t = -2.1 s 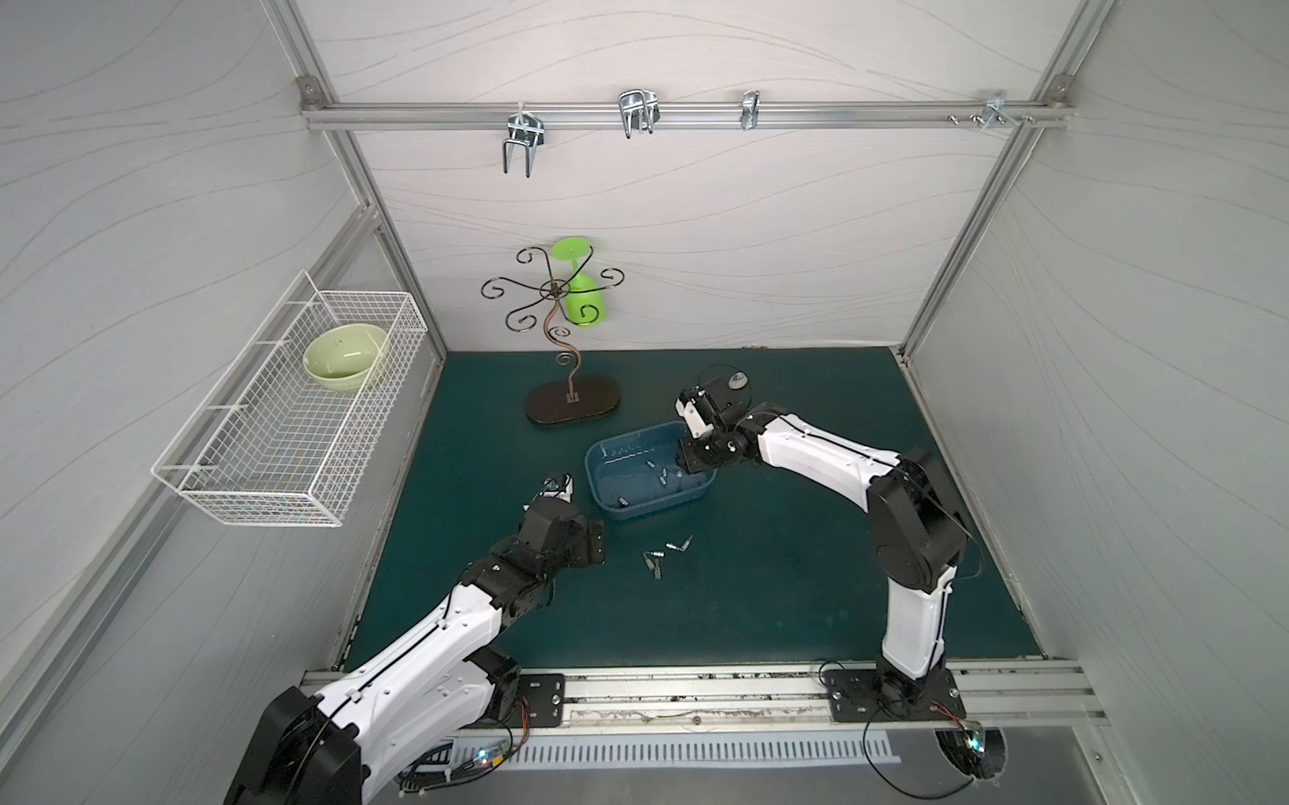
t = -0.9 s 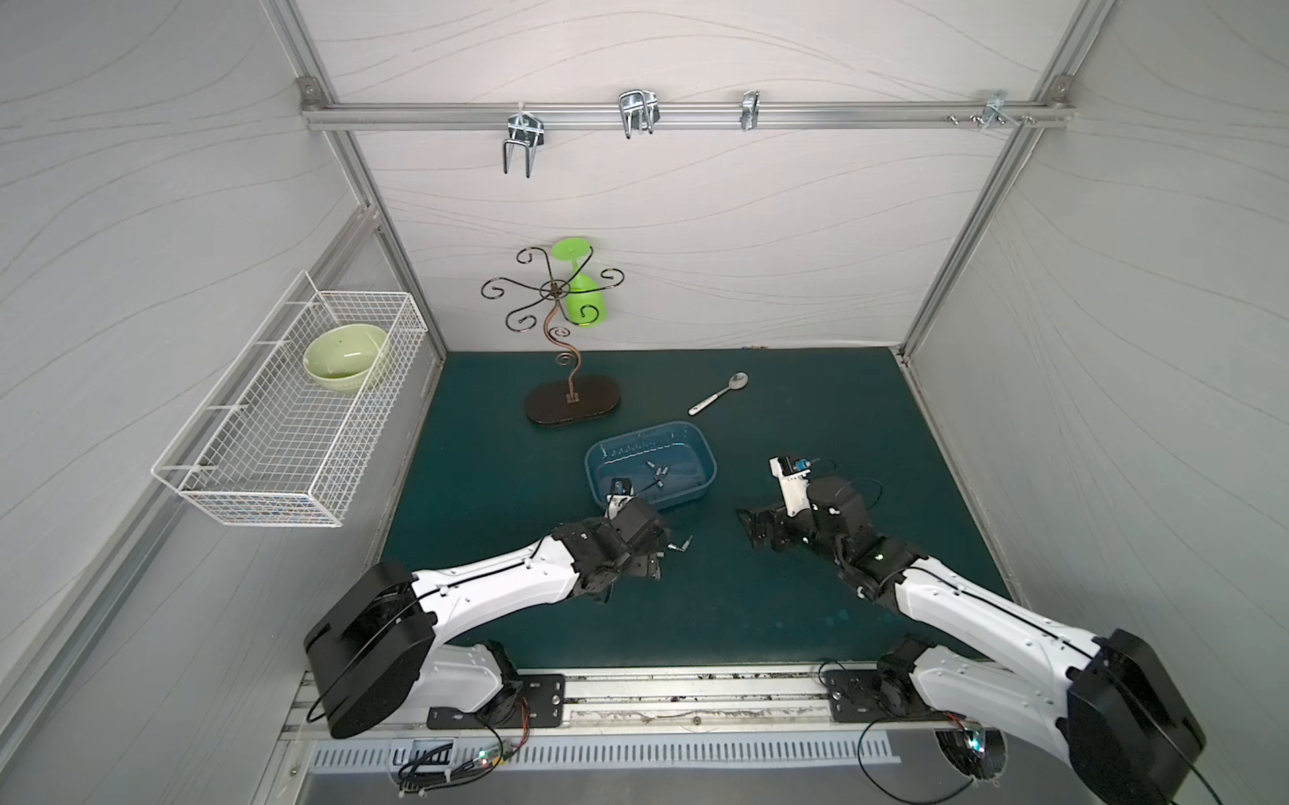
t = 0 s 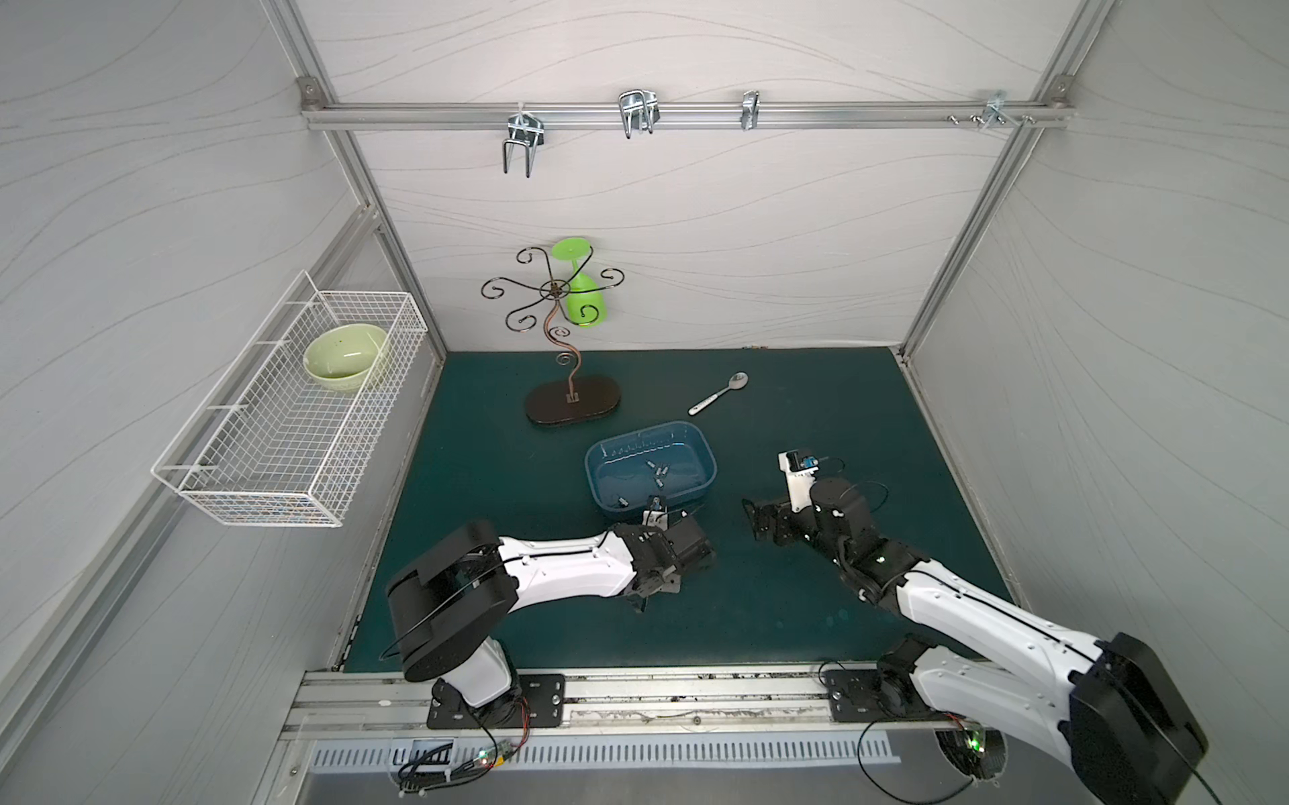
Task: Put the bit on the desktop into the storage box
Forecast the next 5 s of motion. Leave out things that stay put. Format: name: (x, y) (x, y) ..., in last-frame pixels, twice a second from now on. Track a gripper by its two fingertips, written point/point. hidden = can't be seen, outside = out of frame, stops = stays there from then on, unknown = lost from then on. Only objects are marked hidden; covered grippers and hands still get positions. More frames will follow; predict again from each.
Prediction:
left gripper: (652, 568)/(669, 582) (655, 570)/(665, 578) (657, 570)/(663, 576) (662, 574)/(668, 580) (667, 551)/(673, 557) (657, 479)/(663, 483) (647, 467)/(661, 475) (617, 489)/(629, 502) (582, 537)/(590, 557) stops
right gripper: (755, 533)/(743, 503) (757, 533)/(745, 501) (757, 533)/(745, 501) (759, 532)/(747, 500) (759, 531)/(747, 497) (759, 533)/(747, 499) (743, 539)/(731, 509) (706, 557)/(697, 538) (693, 557)/(685, 539) stops

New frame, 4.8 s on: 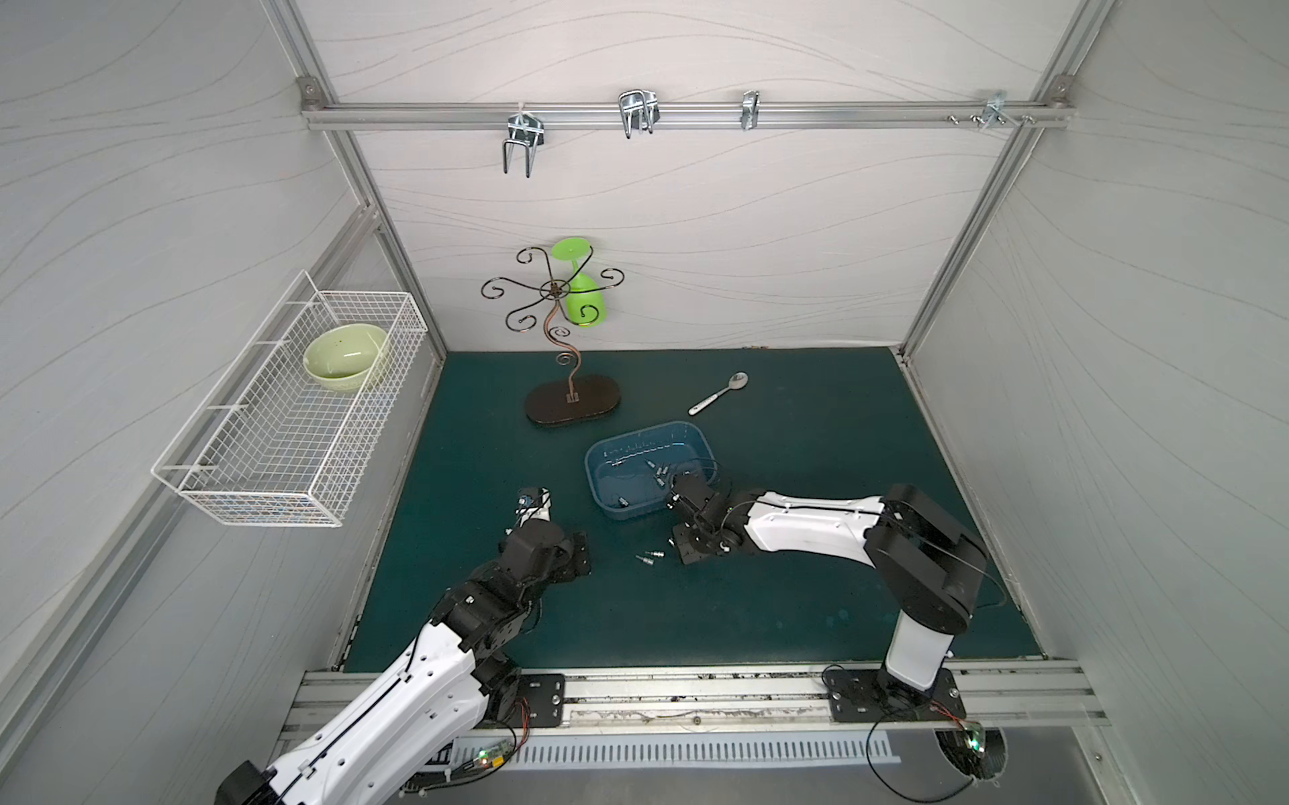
left gripper: (580, 545)/(588, 566) (580, 545)/(588, 566) (580, 544)/(588, 564) (580, 542)/(588, 562) (580, 544)/(588, 564) (587, 548)/(595, 569) (613, 551)/(622, 573) (640, 553)/(651, 572) stops
right gripper: (685, 549)/(683, 541) (687, 552)/(684, 545) (693, 557)/(689, 551) (709, 537)/(705, 531) (692, 500)/(687, 492) (683, 480)/(676, 467) (709, 506)/(698, 484) (735, 538)/(723, 509) (742, 539)/(730, 508) (752, 535)/(740, 501) (755, 535)/(741, 501)

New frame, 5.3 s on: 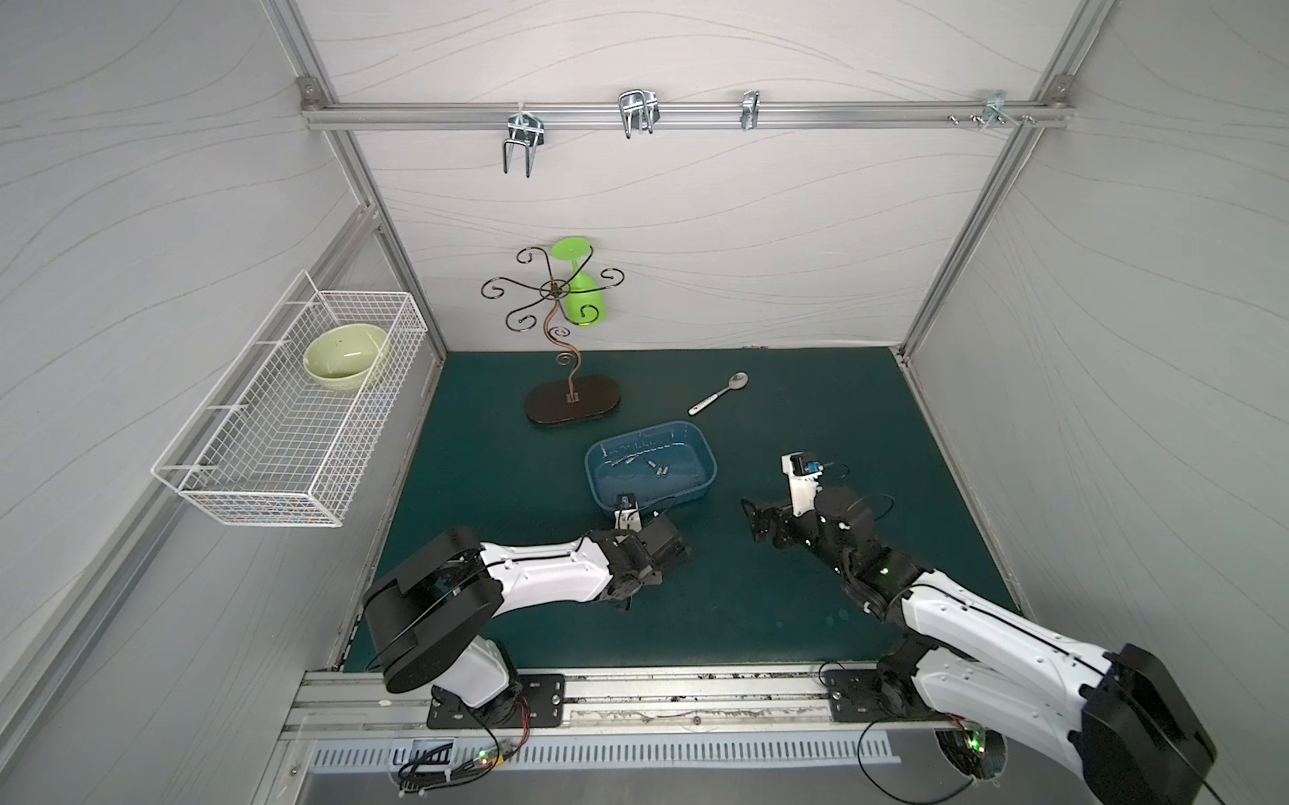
left gripper: (647, 559)/(655, 570) (647, 561)/(652, 568) (647, 561)/(654, 568) (645, 551)/(657, 566) (638, 560)/(651, 576) (639, 562)/(650, 574) (641, 565)/(647, 571) (638, 570)/(644, 576) (640, 546)/(646, 551) (640, 497)/(649, 502) (628, 476)/(642, 483)
right gripper: (755, 535)/(741, 501) (755, 535)/(743, 501) (755, 535)/(743, 501) (753, 536)/(741, 502) (751, 537)/(739, 503) (751, 537)/(739, 503) (751, 537)/(739, 503) (749, 537)/(737, 503) (752, 536)/(739, 502) (742, 542)/(728, 511) (711, 560)/(699, 536)

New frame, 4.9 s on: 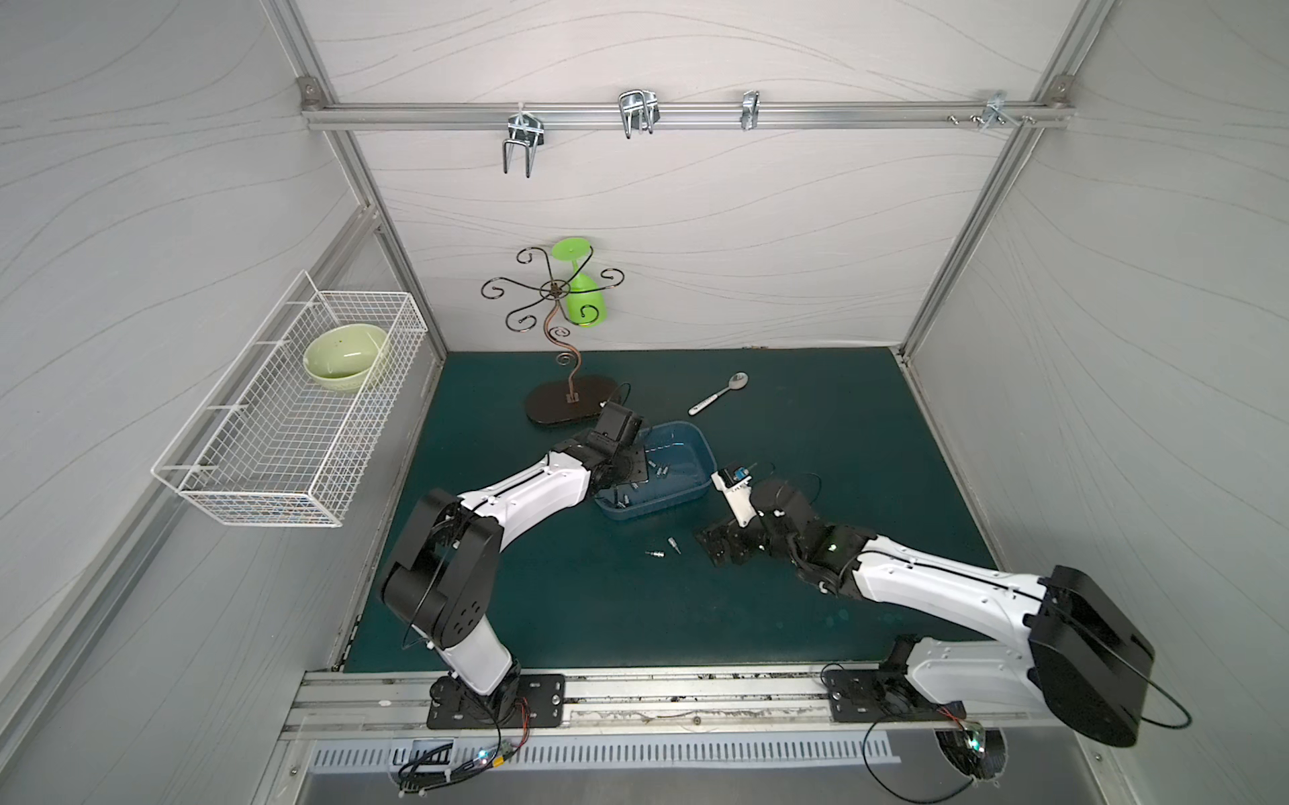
left gripper: (630, 475)/(644, 481) (610, 485)/(622, 499) (588, 531)/(598, 553) stops
right gripper: (713, 559)/(701, 535) (697, 561)/(685, 543) (687, 559)/(675, 543) (679, 556)/(670, 542) (675, 551)/(671, 544) (679, 549)/(675, 543) (685, 528)/(681, 522) (671, 487)/(665, 479) (671, 491)/(659, 476) (671, 529)/(656, 516) (664, 554)/(648, 543)

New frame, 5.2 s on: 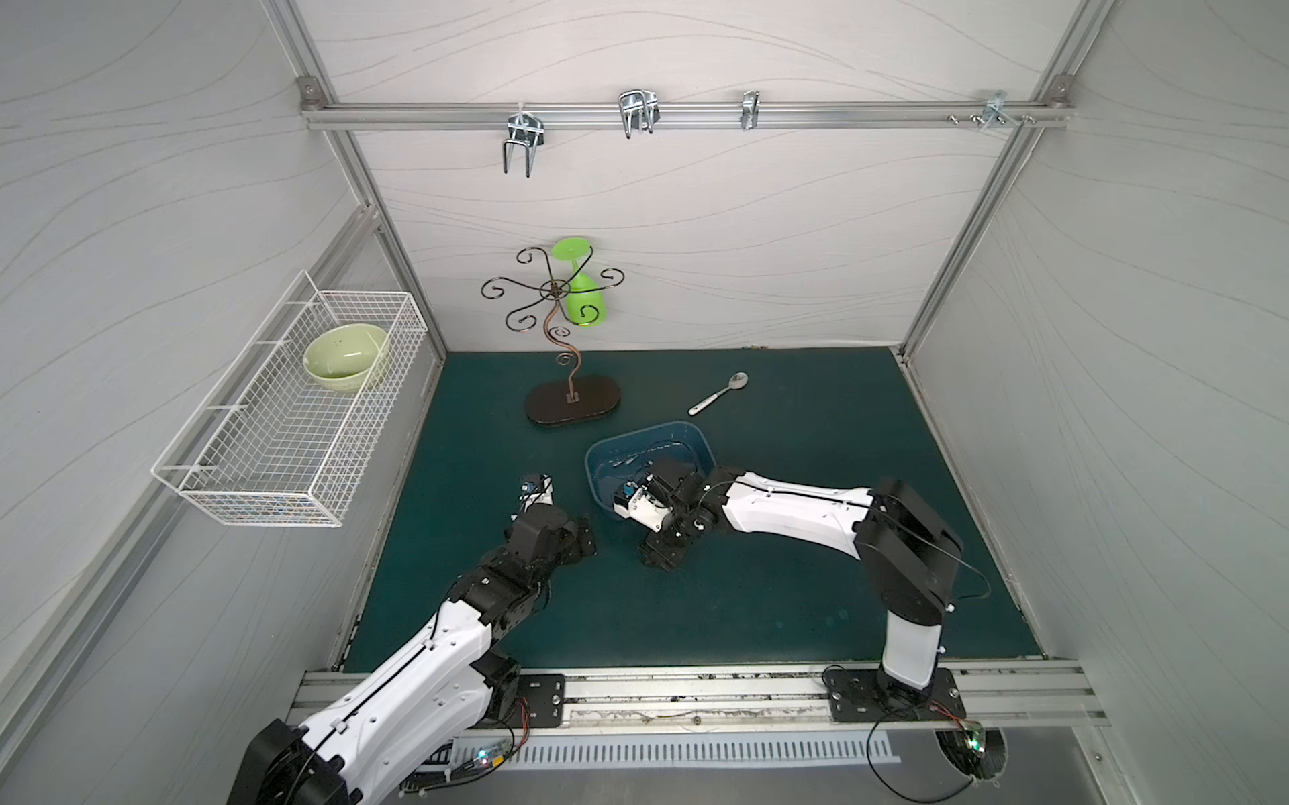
left gripper: (586, 529)/(594, 551) (586, 529)/(594, 551) (586, 529)/(594, 551) (586, 529)/(594, 551) (586, 528)/(595, 551) (582, 520)/(592, 548) (580, 517)/(590, 547) (586, 522)/(593, 553) (591, 510)/(593, 545) (576, 491)/(578, 522) (553, 472)/(559, 497)
right gripper: (661, 566)/(644, 555) (661, 561)/(648, 553) (659, 560)/(651, 553) (659, 559)/(653, 553) (671, 541)/(665, 535) (668, 490)/(662, 483) (663, 473)/(653, 463) (714, 488)/(704, 464) (760, 518)/(748, 483) (785, 516)/(776, 478) (806, 500)/(802, 462)

